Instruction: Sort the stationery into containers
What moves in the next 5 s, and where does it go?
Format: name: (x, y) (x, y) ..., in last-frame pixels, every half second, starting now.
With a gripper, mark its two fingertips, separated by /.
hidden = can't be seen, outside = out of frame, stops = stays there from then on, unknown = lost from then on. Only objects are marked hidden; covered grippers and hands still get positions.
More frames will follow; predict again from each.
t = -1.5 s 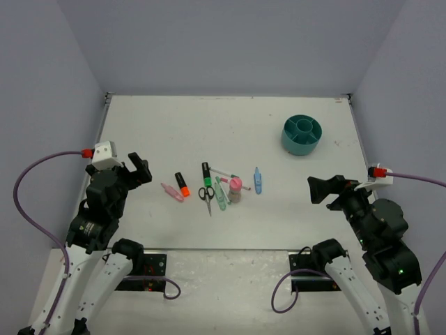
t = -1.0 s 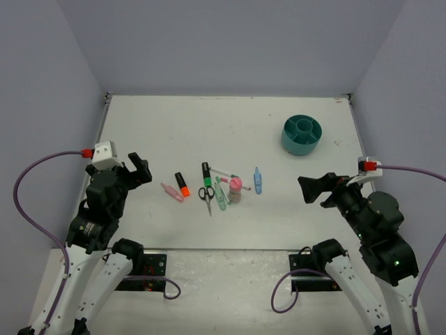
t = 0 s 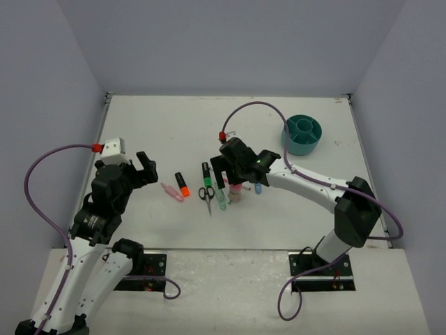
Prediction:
clear bottle with pink cap: (235, 191) (235, 191) (235, 191) (254, 159) (279, 129) (314, 103) (309, 111) (305, 125) hidden hidden hidden
robot's right gripper: (220, 182)/(242, 174) (226, 183)/(243, 177) (231, 185)/(241, 182) (234, 180)/(245, 177) (293, 110)/(306, 112) (313, 96)/(324, 99) (307, 105)/(318, 107) (304, 112)/(317, 114) (296, 99)/(323, 103) (252, 161)/(273, 159) (253, 181)/(266, 179)

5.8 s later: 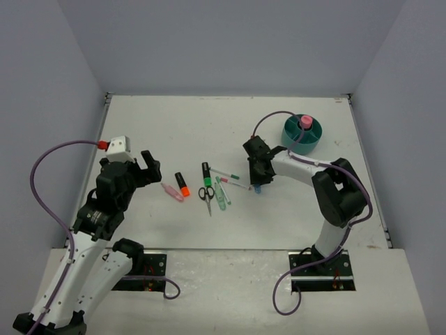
blue correction tape pen: (258, 181) (250, 175) (243, 169) (236, 166) (229, 163) (231, 166) (230, 167) stops
robot's left gripper: (132, 167)/(158, 162) (214, 159)/(225, 160) (240, 150)/(249, 153) (245, 152)/(246, 152) (232, 144)/(232, 144) (234, 149)/(234, 149) (233, 152)/(234, 153) (234, 152)/(235, 153) (236, 154)/(237, 155) (237, 160)/(237, 160) (230, 154)/(239, 161)
robot's right gripper: (255, 184)/(260, 183) (242, 164)/(247, 162) (242, 174)/(247, 172) (240, 175)/(244, 172) (231, 191)/(249, 179) (226, 189)/(236, 183) (229, 181)/(241, 178) (231, 182)/(238, 180) (226, 179)/(233, 176) (227, 172)/(230, 170) (226, 171)/(226, 171)

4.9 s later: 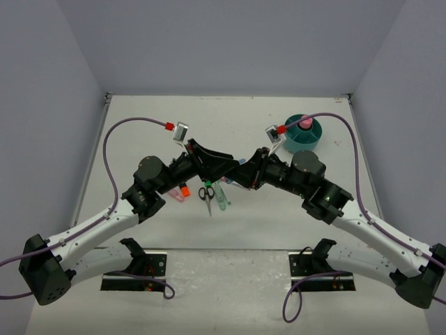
blue correction tape pen: (232, 169) (231, 171) (229, 173) (227, 170) (222, 171) (219, 178) (218, 179) (215, 179) (214, 176) (213, 172) (219, 176)
robot's left gripper: (232, 156)/(238, 162) (224, 143)/(236, 150) (207, 149)/(218, 150) (229, 173)/(233, 166) (224, 163)/(226, 158) (221, 158)/(221, 157) (221, 158)/(221, 158) (217, 158)/(218, 158) (223, 159)/(223, 160) (218, 152)/(223, 160) (203, 140)/(210, 150)
robot's right gripper: (225, 171)/(227, 171) (226, 174)/(226, 173) (232, 174)/(232, 174) (229, 171)/(230, 171) (224, 178)/(224, 177) (223, 181)/(224, 181) (222, 182)/(222, 181) (215, 184)/(217, 180) (213, 182)/(214, 180) (213, 176)/(213, 174) (222, 181)/(223, 179)

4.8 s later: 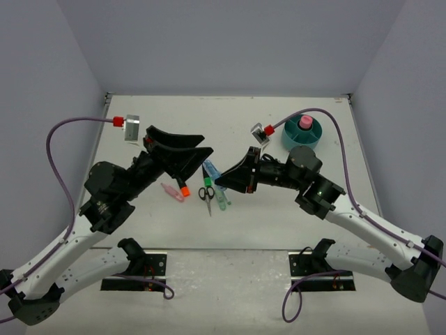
blue correction tape pen: (215, 174) (224, 178) (227, 181) (226, 178) (221, 174) (226, 169) (280, 146) hidden hidden (316, 133) (315, 137)
robot's left gripper: (203, 136)/(212, 148) (211, 148)/(215, 160) (222, 159)/(224, 167) (225, 165)/(225, 166) (221, 161)/(221, 162) (231, 151)/(235, 160) (159, 137)/(182, 141) (157, 167)/(181, 172) (144, 176)/(167, 183) (143, 177)/(166, 185) (150, 178)/(176, 177)
robot's right gripper: (216, 180)/(217, 178) (225, 183)/(225, 180) (227, 184)/(227, 182) (226, 181)/(226, 179) (215, 176)/(215, 174) (214, 175)/(214, 173) (287, 143)/(290, 144) (331, 130)/(334, 131) (322, 120)/(325, 121) (315, 122)/(327, 125) (301, 103)/(317, 107)

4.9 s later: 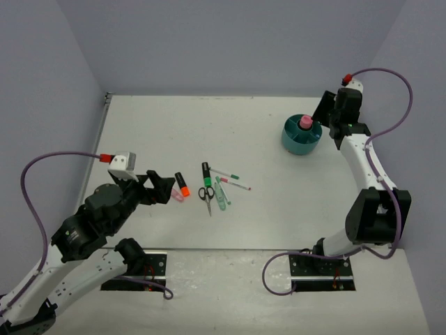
pink correction tape pen: (173, 193) (173, 193) (173, 193) (173, 193) (173, 193) (186, 187) (204, 178) (214, 173) (217, 170) (223, 182) (227, 195)
robot's left gripper: (149, 176)/(174, 178) (150, 186)/(175, 178) (156, 190)/(175, 179) (165, 191)/(175, 185) (167, 196)/(175, 191) (167, 197)/(171, 194) (199, 170)/(203, 169) (214, 174)/(218, 173) (216, 174)/(220, 173) (204, 165)/(224, 171) (225, 179)/(227, 207)
robot's right gripper: (315, 113)/(329, 118) (266, 129)/(284, 128) (261, 163)/(285, 161) (258, 171)/(281, 167) (256, 172)/(278, 167) (251, 174)/(272, 167) (215, 200)/(226, 192) (212, 185)/(221, 182) (215, 182)/(217, 182) (221, 187)/(222, 186) (230, 209)/(230, 206)

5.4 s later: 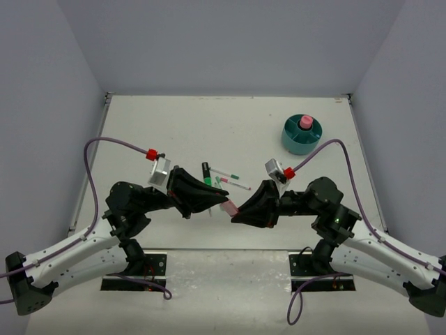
pink correction tape pen: (227, 205) (232, 202) (232, 191) (232, 186) (232, 188) (234, 192) (234, 193) (235, 192) (235, 186) (234, 182) (233, 180)
robot's left gripper: (227, 196)/(227, 196) (229, 186)/(229, 186) (225, 175)/(225, 176) (233, 171)/(233, 171) (231, 172)/(231, 172) (236, 181)/(236, 181) (237, 179)/(237, 179) (236, 174)/(236, 175) (239, 175)/(239, 175) (239, 178)/(239, 178) (238, 178)/(238, 179)
robot's right gripper: (231, 217)/(231, 215) (234, 212)/(234, 210) (235, 215)/(242, 195) (233, 214)/(237, 203) (246, 205)/(252, 193) (235, 209)/(238, 203) (237, 216)/(241, 202) (247, 210)/(249, 202) (236, 214)/(240, 199) (228, 205)/(232, 194) (229, 191)/(231, 188)

